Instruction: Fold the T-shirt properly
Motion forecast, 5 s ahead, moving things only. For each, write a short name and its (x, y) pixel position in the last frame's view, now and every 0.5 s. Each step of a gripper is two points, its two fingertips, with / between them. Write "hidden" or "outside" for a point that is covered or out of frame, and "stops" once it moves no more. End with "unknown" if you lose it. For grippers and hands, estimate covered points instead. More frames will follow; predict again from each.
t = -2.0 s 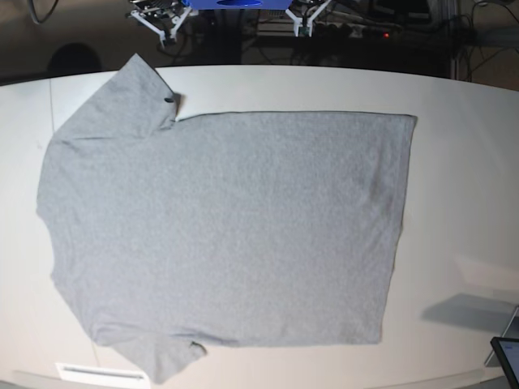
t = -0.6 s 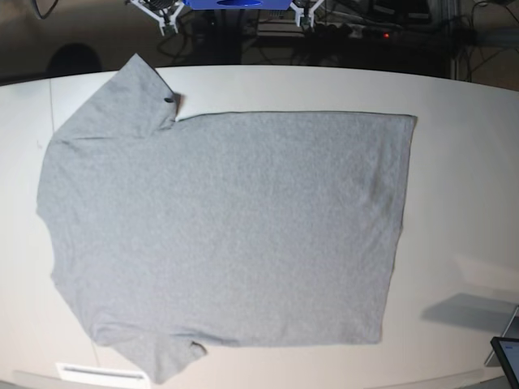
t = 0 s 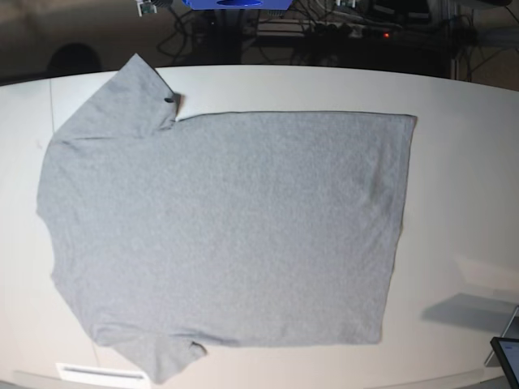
robot's left gripper: outside outside (410, 34)/(410, 34) (459, 88)/(459, 88) (463, 118)/(463, 118) (461, 124)/(461, 124) (439, 126)/(439, 126) (436, 117)/(436, 117) stops
robot's right gripper: outside (127, 2)/(123, 3) (91, 26)/(86, 26) (69, 110)/(64, 111) (37, 130)/(29, 131) (33, 127)/(5, 125) (54, 131)/(27, 131) (86, 131)/(59, 133) (71, 135)/(50, 130) (66, 139)/(47, 133) (68, 144)/(50, 137)

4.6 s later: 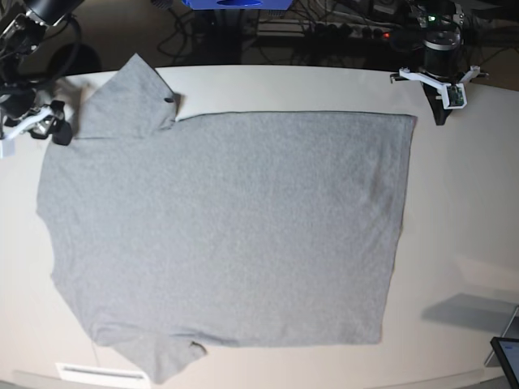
robot's left gripper: (437, 118)/(437, 118) (438, 120)/(437, 120) (438, 120)/(437, 120) (438, 120)/(437, 120) (445, 122)/(434, 126) (414, 106)/(405, 111) (434, 98)/(427, 104) (425, 104)/(416, 113) (414, 119)/(406, 127) (399, 125)/(390, 132) (393, 124)/(392, 125)
robot's right gripper: (66, 140)/(47, 134) (68, 143)/(50, 137) (71, 141)/(57, 137) (79, 144)/(70, 142) (76, 141)/(76, 140) stops

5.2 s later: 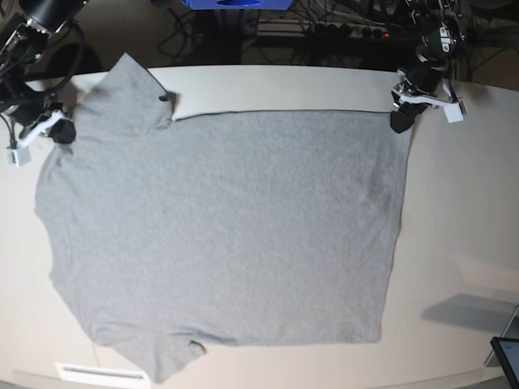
grey T-shirt: (216, 224) (208, 227) (209, 237) (211, 248) (213, 260) (215, 264) (217, 267) stops
robot's left gripper: (393, 125)/(392, 126) (394, 149)/(393, 150) (410, 158)/(409, 158) (406, 169)/(406, 170) (409, 192)/(409, 192) (411, 205)/(411, 205) (415, 212)/(414, 212) (418, 217)/(418, 218) (400, 230)/(399, 231) (410, 227)/(400, 238) (423, 210)/(403, 215)
robot's right gripper: (69, 139)/(69, 139) (52, 155)/(52, 155) (60, 181)/(59, 181) (36, 212)/(35, 212) (53, 232)/(52, 232) (61, 241)/(60, 241) (78, 249)/(77, 249) (92, 256)/(91, 256) (86, 258)/(85, 258) (92, 260)/(75, 261) (81, 244)/(61, 253)

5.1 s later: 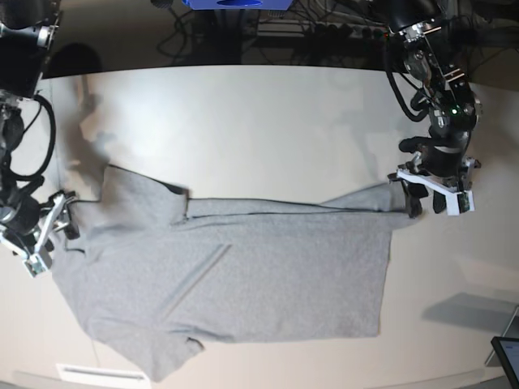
robot's left gripper: (429, 205)/(408, 209) (402, 203)/(379, 200) (390, 193)/(381, 192) (388, 185)/(385, 184) (388, 181)/(385, 180) stops
robot's right gripper: (76, 236)/(54, 246) (112, 213)/(92, 230) (84, 207)/(61, 219) (100, 173)/(76, 178) (136, 160)/(117, 160) (127, 163)/(112, 161) (120, 174)/(105, 173) (117, 175)/(101, 174) (112, 172)/(99, 169) (131, 174)/(117, 171) (130, 177)/(121, 175)

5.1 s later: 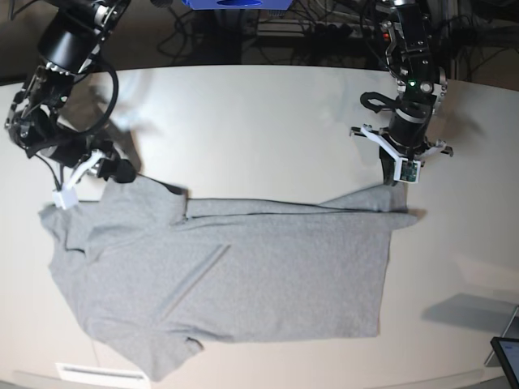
robot's left gripper: (389, 178)/(385, 177) (389, 178)/(385, 177) (388, 175)/(385, 174) (387, 164)/(384, 163) (385, 142)/(382, 142) (405, 128)/(402, 128) (404, 117)/(401, 117) (404, 114)/(401, 114) (409, 128)/(399, 127) (430, 182)/(406, 180) (407, 206)/(383, 202)
robot's right gripper: (130, 178)/(121, 177) (118, 183)/(117, 183) (129, 213)/(129, 213) (150, 252)/(149, 253) (161, 281)/(160, 282) (159, 305)/(158, 305) (154, 325)/(154, 325) (168, 314)/(152, 315) (158, 254)/(136, 263) (123, 244)/(100, 250) (136, 240)/(109, 251)

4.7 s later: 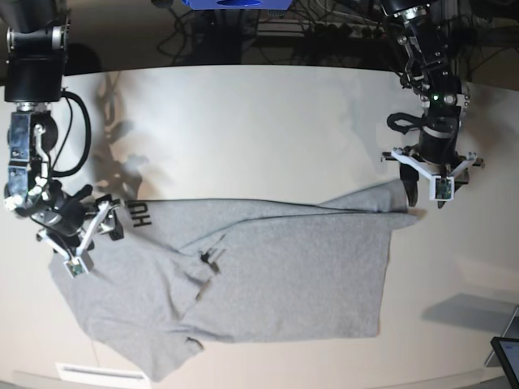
grey T-shirt: (221, 271) (221, 271) (221, 271) (219, 270) (217, 267) (216, 265) (212, 257) (207, 247) (203, 237) (199, 232) (198, 231)
robot's left gripper: (435, 199)/(411, 198) (407, 201)/(385, 200) (399, 203)/(378, 202) (396, 180)/(375, 175) (399, 194)/(376, 188) (392, 207)/(370, 202) (388, 183)/(367, 179) (388, 162)/(367, 156) (387, 146)/(365, 138) (413, 153)/(390, 145) (394, 156)/(370, 150)
robot's right gripper: (118, 237)/(93, 245) (137, 241)/(110, 252) (141, 229)/(116, 237) (139, 219)/(115, 227) (138, 210)/(112, 219) (138, 210)/(113, 219) (122, 200)/(97, 207) (118, 184)/(92, 192) (108, 175)/(83, 182) (101, 175)/(74, 184) (97, 207)/(69, 216)

